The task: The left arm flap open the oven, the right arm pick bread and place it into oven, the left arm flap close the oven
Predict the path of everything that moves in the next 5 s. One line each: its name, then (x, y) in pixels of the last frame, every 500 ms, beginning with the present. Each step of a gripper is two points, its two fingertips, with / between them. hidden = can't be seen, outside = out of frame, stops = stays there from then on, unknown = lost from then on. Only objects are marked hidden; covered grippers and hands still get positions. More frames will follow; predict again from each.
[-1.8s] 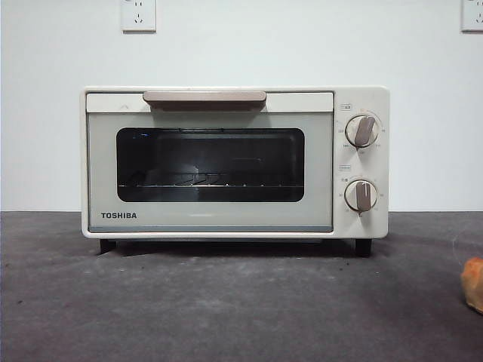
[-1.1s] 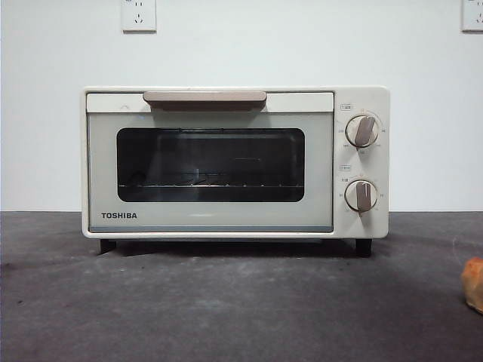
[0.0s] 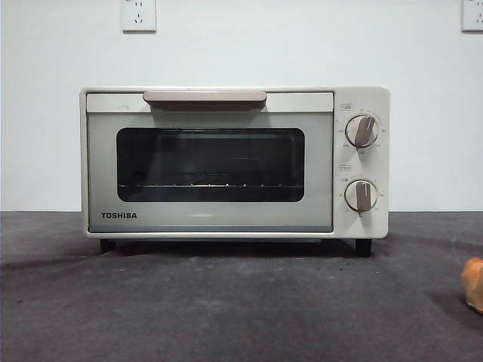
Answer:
golden bread roll: (475, 285) (475, 285) (475, 285) (475, 285) (475, 285) (475, 285) (475, 285) (475, 284) (472, 251) (461, 111) (457, 17)
left gripper: outside outside outside outside outside outside outside outside outside (72, 2)/(68, 4) (126, 15)/(120, 19)
right gripper: outside outside outside outside (466, 85)/(481, 83) (476, 159)/(481, 154) (477, 261)/(481, 249) (478, 290)/(481, 281) (480, 258)/(481, 253) (461, 121)/(480, 116) (438, 13)/(474, 11)

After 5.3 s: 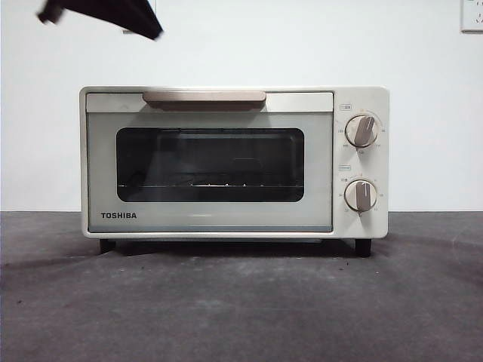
golden bread roll: hidden hidden hidden hidden hidden hidden hidden (473, 7) (351, 58) (283, 115) (273, 145)
oven door with glass window: (210, 161) (210, 161) (210, 161) (209, 161) (205, 176) (201, 201) (197, 241) (196, 252) stops
left gripper: (162, 32)/(155, 38) (196, 79)/(191, 85) (201, 90)/(196, 95) (205, 94)/(199, 100) (194, 138)/(188, 145) (171, 198)/(164, 207) (146, 230)/(138, 239) (115, 150)/(106, 159) outside outside outside
right gripper: outside outside outside outside outside outside outside outside (285, 66)/(321, 79) (260, 108)/(292, 120) (257, 137)/(283, 150)

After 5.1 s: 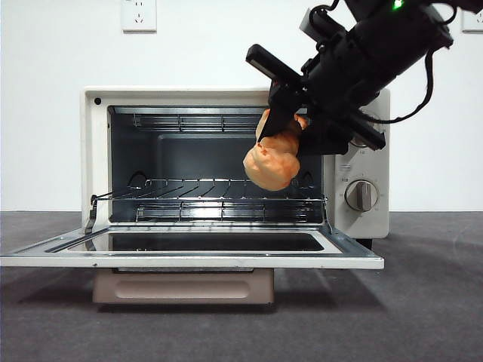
golden bread roll: (273, 150) (276, 157) (270, 167) (264, 173) (264, 173) (264, 173) (264, 173) (264, 173) (264, 173) (265, 170) (263, 163)
oven door with glass window: (196, 253) (196, 253) (196, 253) (196, 253) (196, 253) (196, 253) (196, 253) (196, 253) (196, 253) (196, 239) (202, 187)
left gripper: outside outside outside outside outside outside (51, 45)/(40, 52) outside outside (20, 275)/(14, 283) (67, 198)/(62, 204)
right gripper: (258, 142)/(283, 155) (256, 149)/(287, 166) (243, 146)/(289, 174) (249, 99)/(307, 141) (287, 28)/(346, 76) (362, 0)/(417, 17) outside outside outside outside outside

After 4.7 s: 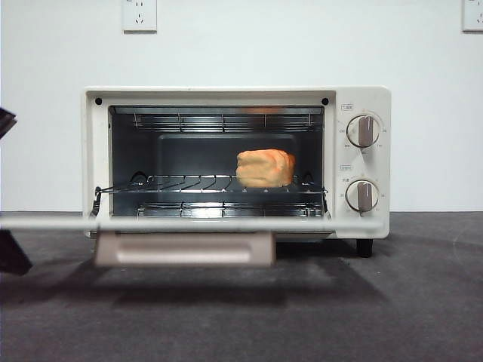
oven door with glass window: (196, 230) (206, 161) stops
left gripper: (31, 265)/(23, 275) (90, 157)/(86, 161) (107, 114)/(105, 118) outside outside outside outside outside outside outside outside

